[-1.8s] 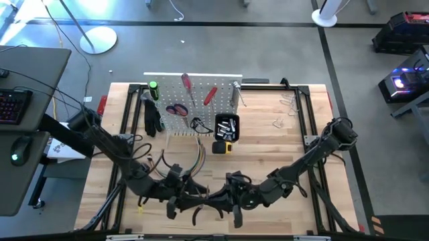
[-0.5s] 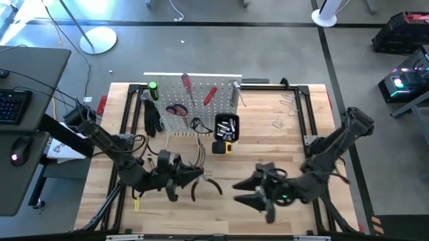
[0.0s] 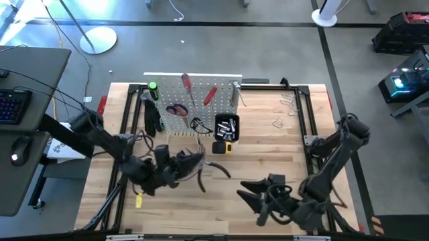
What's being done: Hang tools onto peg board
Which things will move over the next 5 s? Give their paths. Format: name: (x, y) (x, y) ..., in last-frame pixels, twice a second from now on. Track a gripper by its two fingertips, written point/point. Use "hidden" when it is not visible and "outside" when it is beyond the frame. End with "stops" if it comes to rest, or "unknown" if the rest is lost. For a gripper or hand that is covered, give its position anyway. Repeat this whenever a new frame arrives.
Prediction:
needle-nose pliers: (209, 171) (216, 169) (221, 167) (222, 166) (223, 165) (227, 165) (233, 165) (242, 175) (230, 202) (233, 212) (233, 218)
robot's left gripper: (202, 155)/(202, 155) (216, 153)/(216, 154) (217, 152)/(216, 153) (218, 151)/(217, 152) (220, 154)/(220, 154) (222, 154)/(221, 158) (215, 150)/(213, 156) (210, 164)/(209, 172) (201, 177)/(200, 187) (206, 193)/(204, 203) (215, 197)/(210, 208)
robot's right gripper: (238, 190)/(241, 183) (221, 177)/(224, 171) (213, 163)/(214, 156) (216, 156)/(217, 150) (215, 153)/(216, 151) (221, 157)/(222, 154) (227, 157)/(228, 155) (235, 167)/(235, 164) (225, 200)/(224, 196) (226, 212)/(225, 209) (226, 218)/(225, 215)

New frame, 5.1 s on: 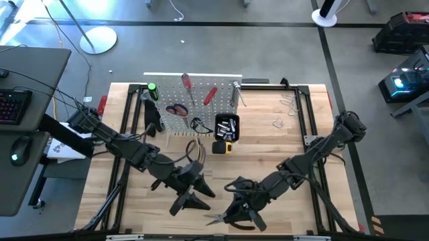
needle-nose pliers: (233, 220) (227, 216) (225, 216) (227, 218) (225, 216) (225, 216) (225, 216) (206, 226) (198, 225) (190, 189) (177, 151)
robot's left gripper: (215, 198)/(210, 209) (217, 211)/(213, 221) (216, 218)/(213, 228) (220, 213)/(217, 222) (217, 216)/(214, 225) (218, 216)/(215, 224) (218, 216)/(217, 218) (210, 221)/(210, 222) (196, 230)/(195, 231) (183, 203)/(182, 205) (176, 159)/(176, 160)
robot's right gripper: (224, 220)/(223, 217) (218, 219)/(217, 216) (216, 219)/(215, 217) (219, 221)/(218, 219) (218, 219)/(217, 217) (217, 218)/(216, 215) (219, 221)/(218, 217) (225, 225)/(222, 216) (234, 220)/(231, 211) (250, 194)/(251, 183) (253, 174)/(256, 163)

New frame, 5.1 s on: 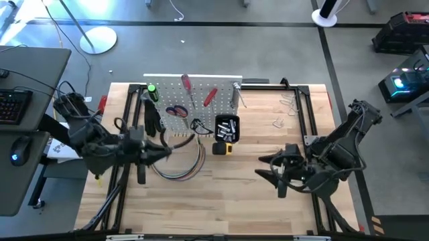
needle-nose pliers: (174, 145) (169, 143) (161, 139) (155, 129) (152, 134) (156, 138) (159, 141) (169, 144) (174, 143) stops
robot's left gripper: (173, 152)/(173, 153) (167, 147)/(167, 148) (161, 144)/(161, 145) (161, 132)/(160, 133) (156, 143)/(156, 144) (160, 146)/(159, 147) (162, 147)/(161, 148) (175, 149)/(175, 150) (178, 147)/(178, 148) (178, 147)/(178, 148) (169, 155)/(167, 159)
robot's right gripper: (254, 170)/(257, 160) (252, 161)/(257, 152) (247, 149)/(253, 142) (240, 153)/(245, 145) (203, 158)/(207, 152) (175, 160)/(179, 155) (172, 148)/(177, 143) (170, 148)/(174, 142) (170, 146)/(174, 142) stops

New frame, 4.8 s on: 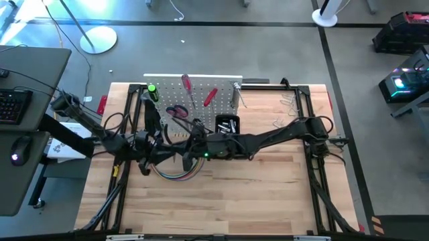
needle-nose pliers: (176, 143) (176, 139) (164, 147) (158, 147) (161, 149) (160, 150) (160, 151) (160, 153) (160, 154) (160, 153) (174, 153)
white pegboard: (194, 105) (194, 105) (194, 105) (194, 105) (194, 105) (194, 105) (194, 105) (194, 105) (196, 105) (204, 109) (206, 114)
green-capped bottle: (153, 93) (153, 93) (153, 93) (153, 93) (153, 93) (153, 93) (153, 93) (153, 93) (155, 92) (164, 101) (168, 110)
red-handled scissors: (179, 114) (179, 114) (179, 114) (179, 114) (179, 114) (179, 114) (179, 114) (179, 114) (181, 114) (189, 120) (192, 127)
red screwdriver: (188, 89) (188, 89) (188, 89) (188, 89) (188, 89) (188, 89) (188, 89) (188, 89) (190, 89) (200, 94) (204, 100)
red utility knife: (210, 97) (210, 97) (210, 97) (210, 97) (210, 97) (210, 97) (210, 97) (210, 97) (212, 97) (222, 102) (225, 105)
black bin of sockets: (227, 129) (227, 129) (227, 129) (227, 129) (227, 129) (227, 129) (227, 129) (227, 129) (229, 129) (238, 131) (241, 132)
black safety glasses: (200, 127) (200, 127) (200, 127) (200, 127) (200, 127) (200, 127) (200, 127) (200, 127) (202, 127) (211, 131) (214, 135)
silver ratchet wrench: (235, 95) (235, 95) (235, 95) (235, 95) (235, 95) (235, 95) (235, 95) (235, 95) (237, 95) (247, 98) (249, 99)
robot's left gripper: (175, 152)/(174, 156) (159, 160)/(156, 164) (152, 146)/(149, 149) (150, 118)/(150, 120) (146, 110)/(146, 110) (152, 109)/(152, 109) (148, 101)/(148, 101) (153, 97)/(153, 97) (158, 96)/(158, 96) (167, 104)/(167, 104) (170, 114)/(170, 114)
robot's right gripper: (171, 143)/(172, 143) (172, 143)/(172, 142) (149, 157)/(150, 156) (153, 145)/(153, 144) (156, 150)/(156, 149) (155, 152)/(155, 151) (155, 156)/(156, 155) (155, 157)/(155, 156) (155, 159)/(155, 158) (155, 159)/(156, 158) (175, 149)/(175, 147)

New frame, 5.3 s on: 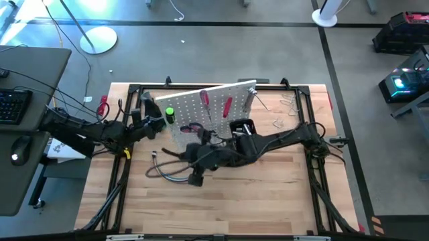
needle-nose pliers: (182, 153) (188, 158) (193, 162) (195, 164) (197, 166) (198, 166) (196, 165) (194, 163) (194, 165) stops
white pegboard: (207, 117) (209, 122) (210, 125) (210, 126) (210, 127) (210, 127) (210, 127) (210, 130) (208, 133) (206, 132) (205, 131)
green-capped bottle: (170, 115) (174, 124) (176, 131) (177, 132) (178, 134) (178, 135) (178, 135) (180, 141) (180, 148) (178, 149) (176, 147)
red-handled scissors: (194, 131) (196, 136) (199, 140) (199, 141) (199, 142) (200, 143) (200, 143) (199, 147) (198, 151) stops
red screwdriver: (206, 103) (209, 108) (211, 113) (212, 114) (212, 114) (212, 115) (212, 115) (213, 120) (212, 123) (210, 123) (208, 121)
red utility knife: (227, 107) (229, 110) (231, 113) (232, 113) (232, 113) (232, 114) (232, 114) (232, 116) (231, 118) stops
black safety glasses: (215, 138) (218, 142) (220, 145) (221, 145) (221, 146) (222, 146) (222, 146) (222, 148) (221, 151) stops
multicolored wire bundle: (182, 165) (184, 167) (186, 168) (186, 169) (186, 169) (186, 169) (186, 169) (189, 173) (191, 176) stops
robot's left gripper: (171, 118)/(171, 118) (175, 130)/(175, 130) (177, 136)/(177, 136) (179, 139)/(179, 139) (179, 139)/(179, 139) (179, 140)/(179, 140) (179, 139)/(179, 139) (179, 138)/(179, 138) (175, 150)/(175, 150) (167, 138)/(167, 138) (160, 138)/(160, 138)
robot's right gripper: (180, 155)/(180, 154) (180, 162)/(181, 161) (185, 167)/(185, 165) (185, 164)/(184, 163) (189, 172)/(188, 170) (191, 167)/(191, 166) (189, 167)/(189, 166) (186, 163)/(185, 162) (185, 167)/(185, 165) (185, 174)/(184, 173) (184, 172)/(184, 170)

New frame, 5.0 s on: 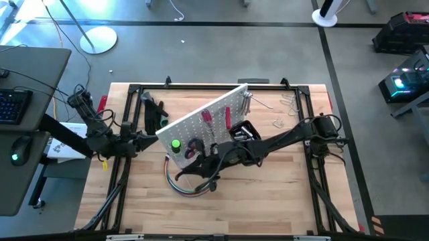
robot's right gripper: (184, 172)/(184, 170) (184, 169)/(183, 168) (182, 168)/(181, 167) (181, 168)/(181, 167) (180, 165)/(180, 164) (179, 165)/(179, 164) (181, 165)/(181, 164) (183, 162)/(183, 161) (182, 168)/(182, 167) stops

